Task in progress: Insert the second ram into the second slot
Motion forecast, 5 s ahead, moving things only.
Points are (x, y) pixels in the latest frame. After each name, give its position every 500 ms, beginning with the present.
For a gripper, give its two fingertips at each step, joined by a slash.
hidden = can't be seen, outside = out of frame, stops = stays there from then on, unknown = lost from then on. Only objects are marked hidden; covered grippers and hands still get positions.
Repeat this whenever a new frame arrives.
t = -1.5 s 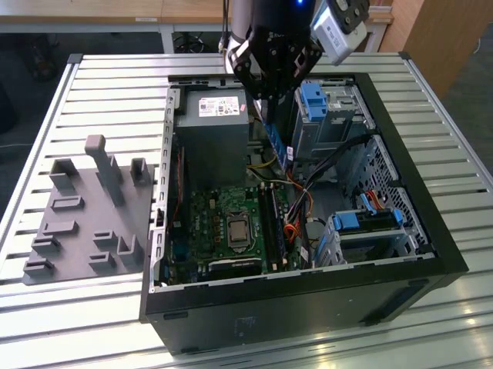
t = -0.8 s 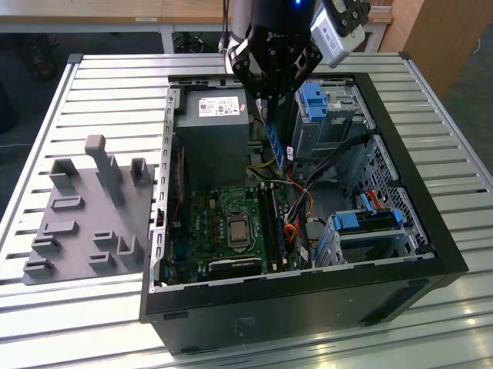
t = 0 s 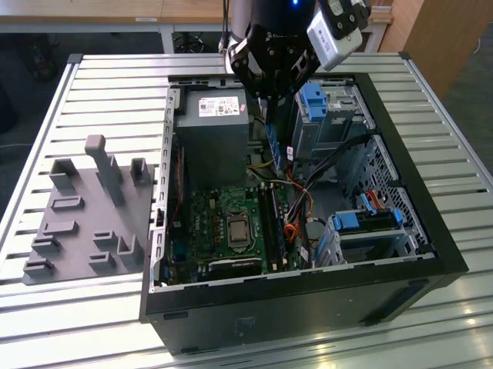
blue RAM stick: (273, 145) (272, 146) (271, 148) (271, 150) (270, 153) (270, 155) (270, 156) (270, 159) (269, 162) (269, 165) (269, 168)
black robot gripper: (267, 125)/(272, 124) (266, 127)/(272, 125) (266, 128)/(271, 127) (266, 130)/(271, 129) (266, 132)/(271, 131) (266, 134)/(271, 134) (266, 135)/(271, 135) (266, 138)/(271, 138) (266, 141)/(271, 141) (265, 144)/(271, 144) (265, 147)/(270, 147)

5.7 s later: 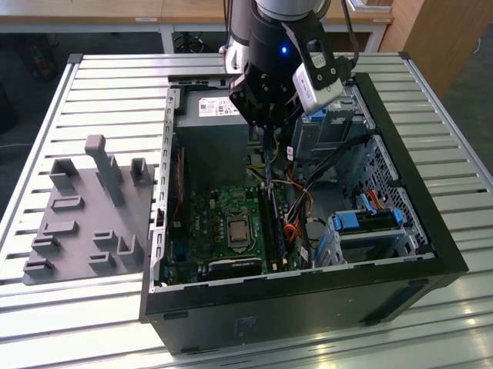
blue RAM stick: (269, 172) (269, 174) (269, 176) (268, 178) (268, 180) (268, 182) (268, 183) stops
black robot gripper: (265, 151)/(270, 151) (265, 152)/(270, 152) (265, 154)/(270, 154) (265, 157)/(270, 157) (265, 158)/(270, 158) (265, 160)/(270, 160) (264, 161)/(270, 161) stops

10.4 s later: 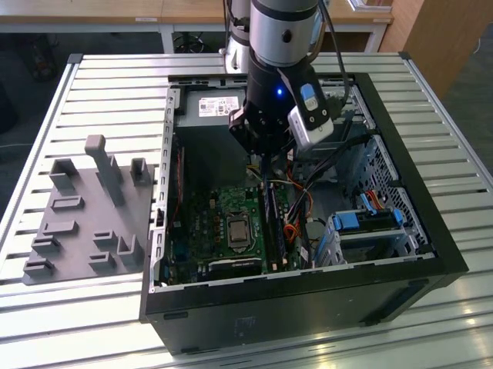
blue RAM stick: (267, 196) (267, 197) (267, 201) (267, 204) (267, 206) stops
black robot gripper: (263, 175)/(268, 175) (263, 177)/(268, 177) (263, 180)/(268, 180) (263, 184)/(268, 184) (263, 186)/(268, 186) stops

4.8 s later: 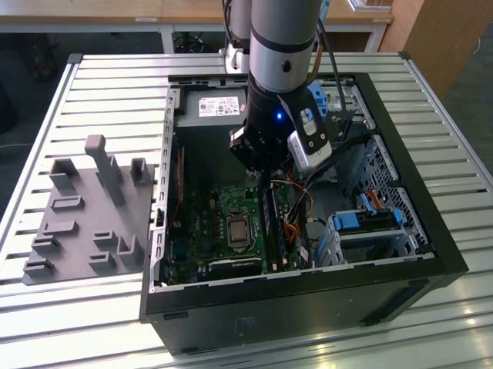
blue RAM stick: (267, 209) (267, 209) (267, 210) (267, 210) (267, 211) (268, 212) (268, 215) (268, 219) (270, 221) stops
black robot gripper: (263, 189)/(268, 189) (263, 189)/(268, 189) (263, 190)/(268, 190) (263, 190)/(268, 190) (263, 191)/(268, 191) (264, 192)/(270, 192) (265, 196)/(270, 196) (265, 200)/(270, 200) (266, 202)/(271, 202) stops

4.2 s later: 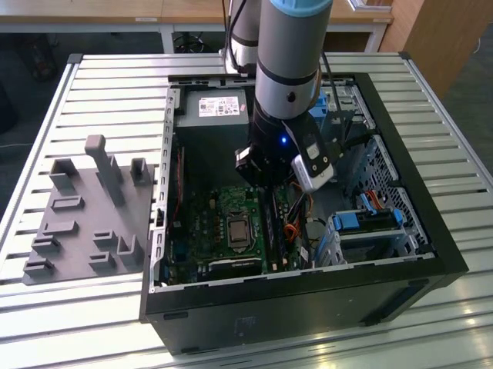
blue RAM stick: (270, 222) (270, 223) (270, 224) (270, 224) (270, 227) (270, 228) (270, 229) (270, 229) (270, 230) stops
black robot gripper: (267, 203)/(271, 203) (267, 204)/(271, 204) (267, 204)/(271, 204) (267, 205)/(271, 205) (267, 208)/(271, 208) (267, 210)/(271, 210) (267, 211)/(271, 211) (267, 211)/(271, 211) (267, 212)/(272, 212) stops

